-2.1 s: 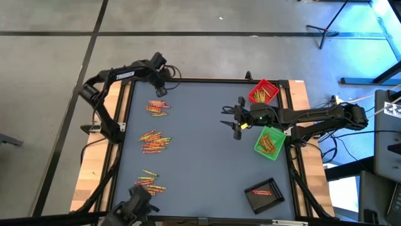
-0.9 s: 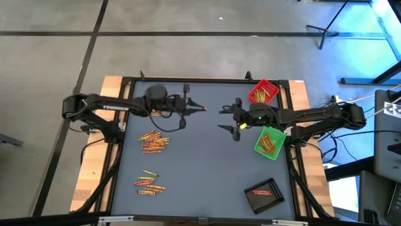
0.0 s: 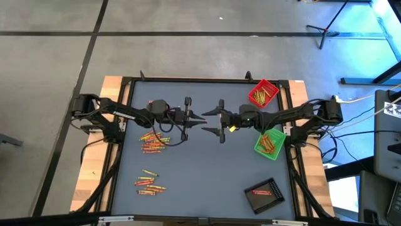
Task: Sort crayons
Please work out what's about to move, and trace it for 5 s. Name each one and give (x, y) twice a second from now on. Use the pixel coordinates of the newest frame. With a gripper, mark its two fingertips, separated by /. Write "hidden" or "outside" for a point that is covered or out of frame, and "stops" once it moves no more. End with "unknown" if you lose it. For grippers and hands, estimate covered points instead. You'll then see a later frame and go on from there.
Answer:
orange crayon: (203, 121) (205, 121) (217, 121) (251, 131) hidden hidden hidden (268, 146) stops
robot's left gripper: (207, 121)/(207, 121) (207, 121)/(207, 123) (204, 120)/(203, 125) (202, 120)/(202, 126) (202, 120)/(202, 126) (202, 120)/(202, 126) (196, 112)/(196, 118) (173, 90)/(175, 94) (158, 89)/(160, 93) (157, 95)/(158, 99) (157, 97)/(158, 101)
robot's right gripper: (201, 128)/(201, 115) (201, 121)/(202, 119) (215, 120)/(215, 118) (248, 132)/(248, 132) (267, 144)/(268, 143) (268, 147)/(270, 145) (254, 144)/(259, 139) (237, 135)/(240, 128) (230, 135)/(232, 126) stops

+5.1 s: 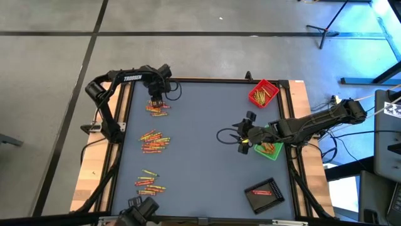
red crayon: (156, 102) (156, 102) (155, 102) (155, 102) hidden hidden (199, 117) (200, 120) (203, 124) (212, 132) (235, 158)
robot's left gripper: (157, 97)/(158, 101) (157, 98)/(158, 101) (156, 97)/(157, 99) (157, 97)/(157, 97) (165, 83)/(165, 83) (193, 93)/(193, 93) (203, 113)/(203, 113) (205, 124)/(205, 124) (206, 127)/(206, 127) (204, 125)/(203, 131) (203, 118)/(203, 125)
robot's right gripper: (230, 134)/(232, 126) (230, 135)/(232, 126) (230, 135)/(232, 126) (230, 135)/(232, 126) (231, 132)/(234, 124) (225, 127)/(229, 120) (214, 124)/(217, 116) (204, 129)/(206, 120) (202, 126)/(203, 125) (208, 126)/(209, 126) (232, 155)/(232, 154)

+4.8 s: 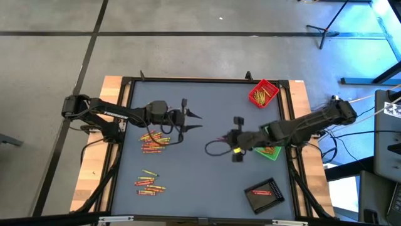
red crayon: (222, 139) (253, 188) (254, 193) (255, 198) (252, 200) stops
robot's left gripper: (203, 119)/(203, 125) (203, 123)/(202, 130) (203, 134)/(201, 141) (203, 134)/(201, 140) (203, 132)/(202, 139) (197, 122)/(197, 128) (176, 95)/(178, 100) (162, 87)/(163, 92) (159, 96)/(160, 100) (160, 99)/(161, 103) (161, 99)/(162, 103)
robot's right gripper: (222, 141)/(222, 139) (245, 176)/(245, 174) (262, 190)/(262, 189) (265, 191)/(266, 190) (258, 188)/(260, 183) (236, 152)/(239, 146) (228, 126)/(233, 120) (217, 128)/(220, 122) (211, 138)/(213, 131) stops

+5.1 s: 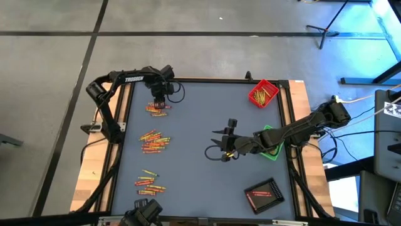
yellow crayon: (157, 104) (157, 104) (157, 104) hidden hidden hidden (193, 126) (197, 129) (201, 127) (213, 118) (226, 110)
red crayon: (162, 107) (162, 111) (161, 114) (161, 115) (160, 116) hidden hidden hidden hidden hidden hidden
red-orange crayon: (154, 108) (152, 111) (152, 114) (151, 116) (150, 117) hidden hidden hidden hidden hidden hidden
orange crayon: (154, 110) (153, 113) (151, 119) (151, 121) (150, 124) (150, 124) (150, 124) hidden hidden hidden hidden
yellow crayon: (159, 114) (159, 118) (160, 125) (160, 126) (160, 128) (160, 128) (160, 128) hidden hidden hidden (160, 128)
robot's left gripper: (161, 99)/(162, 103) (161, 101)/(161, 105) (161, 102)/(161, 104) (163, 99)/(163, 99) (172, 92)/(172, 93) (189, 108)/(189, 108) (198, 127)/(198, 127) (200, 130)/(200, 130) (200, 129)/(200, 130) (196, 121)/(196, 128) (188, 112)/(188, 118)
robot's right gripper: (211, 139)/(213, 132) (211, 139)/(213, 132) (211, 139)/(213, 132) (211, 139)/(212, 132) (210, 138)/(213, 129) (209, 131)/(212, 120) (199, 129)/(200, 118) (196, 133)/(197, 122) (196, 129)/(196, 128) (200, 123)/(200, 122) (223, 109)/(223, 107)

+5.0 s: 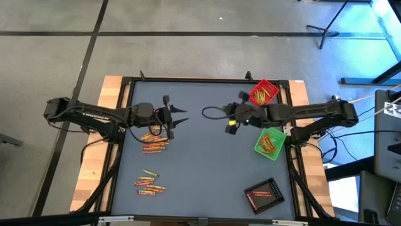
yellow crayon: (226, 110) (240, 103) (254, 97) (264, 92) (266, 91) hidden (267, 90) stops
robot's left gripper: (188, 112)/(188, 118) (188, 113)/(189, 119) (188, 113)/(189, 119) (188, 113)/(189, 119) (188, 113)/(189, 119) (188, 113)/(188, 119) (175, 104)/(177, 109) (162, 99)/(163, 104) (160, 105)/(160, 109) stops
robot's right gripper: (223, 109)/(223, 107) (247, 87)/(248, 86) (262, 86)/(263, 85) (261, 93)/(263, 92) (256, 91)/(262, 87) (218, 100)/(221, 93) (211, 117)/(213, 109) stops

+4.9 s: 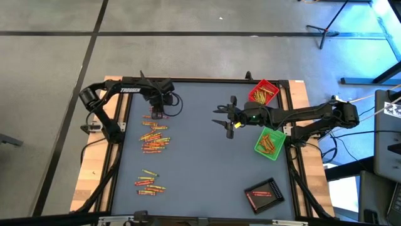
red crayon: (157, 109) (157, 109) (158, 110) hidden (191, 110) (198, 122) (203, 126) (208, 131) (217, 139) (241, 166) (256, 187)
robot's left gripper: (160, 106)/(160, 110) (161, 107)/(161, 110) (164, 104)/(164, 104) (177, 99)/(177, 99) (195, 110)/(195, 111) (199, 121)/(199, 122) (203, 126)/(203, 127) (203, 128)/(203, 129) (200, 134)/(198, 140) (198, 142)/(197, 148) (197, 145)/(196, 152)
robot's right gripper: (212, 120)/(213, 112) (212, 120)/(213, 112) (212, 120)/(213, 112) (213, 122)/(214, 114) (211, 125)/(212, 113) (203, 132)/(203, 118) (197, 133)/(197, 123) (198, 128)/(198, 126) (212, 138)/(212, 136) (237, 165)/(237, 164) (261, 196)/(261, 194)

